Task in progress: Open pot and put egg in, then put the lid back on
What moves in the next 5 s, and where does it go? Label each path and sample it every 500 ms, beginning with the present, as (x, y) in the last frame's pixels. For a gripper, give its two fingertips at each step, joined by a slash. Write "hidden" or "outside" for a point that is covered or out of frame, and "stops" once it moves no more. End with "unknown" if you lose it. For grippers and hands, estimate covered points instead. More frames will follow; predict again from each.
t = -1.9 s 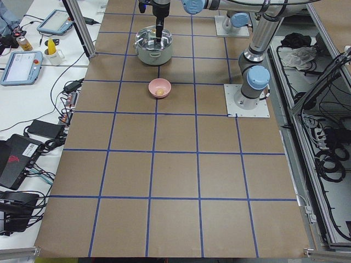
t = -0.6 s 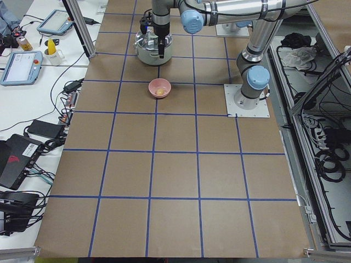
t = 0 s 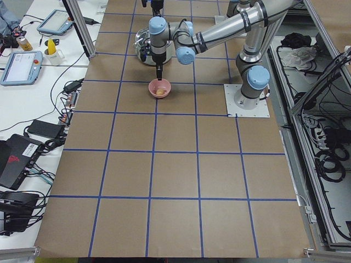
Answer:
glass pot lid: (154, 37) (154, 37) (154, 37) (153, 37) (150, 27) (150, 18) (151, 10) (152, 2) stops
robot's left gripper: (160, 79)/(161, 68) (158, 87)/(159, 76) (159, 89)/(160, 78) (161, 90)/(162, 79) (162, 91)/(163, 80) (163, 91)/(164, 80) (162, 91)/(163, 80) (158, 90)/(159, 79) stops
robot's right gripper: (158, 29)/(156, 21) (158, 35)/(156, 27) (158, 36)/(156, 29) (157, 36)/(155, 32) (154, 29)/(153, 25) (153, 1)/outside outside outside outside stops

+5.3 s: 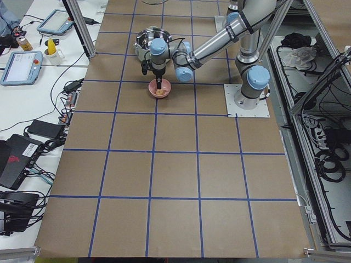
robot's left gripper: (160, 88)/(160, 77) (159, 89)/(159, 77) (159, 92)/(159, 81) (158, 94)/(158, 83) (158, 95)/(158, 84) (159, 95)/(158, 85) (158, 94)/(158, 84) (159, 93)/(159, 85) stops

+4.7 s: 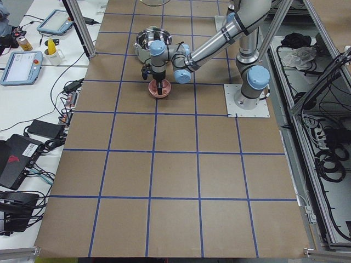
brown egg: (160, 92) (160, 92) (160, 92) (162, 87) (164, 83) (164, 74) (159, 54) (155, 43) (154, 38) (156, 43) (159, 47)
robot's left gripper: (160, 95)/(160, 87) (161, 95)/(160, 87) (161, 95)/(161, 88) (160, 94)/(160, 87) (165, 88)/(164, 82) (163, 76)/(163, 69) (156, 56)/(155, 49) (155, 39)/(154, 32) (152, 38)/(152, 31) (157, 46)/(156, 40) (159, 47)/(159, 38)

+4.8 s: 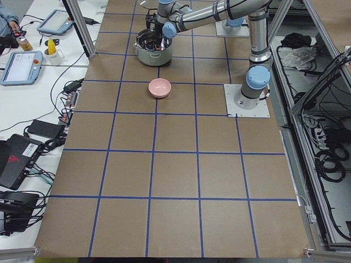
glass pot lid: (153, 1) (153, 5) (152, 8) (152, 12) (152, 19) (153, 27) (153, 31) (153, 35) stops
robot's left gripper: (158, 47)/(157, 39) (162, 40)/(161, 31) (167, 34)/(166, 24) (167, 39)/(167, 28) (167, 38)/(167, 26) (164, 46)/(164, 34) (157, 46)/(157, 36) (157, 40)/(158, 29) stops
robot's right gripper: outside outside outside (158, 7)/(155, 3) (158, 18)/(154, 14) (158, 27)/(154, 23) (157, 31)/(153, 28) (157, 33)/(153, 30) stops

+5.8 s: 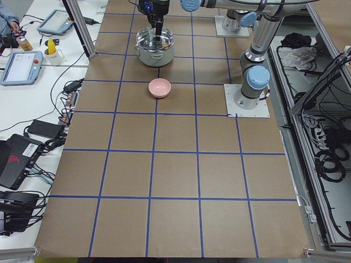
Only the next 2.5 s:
robot's right gripper: (159, 34)/(155, 31) (160, 35)/(155, 32) (160, 35)/(156, 32) (159, 33)/(153, 29) (159, 18)/(152, 12) outside

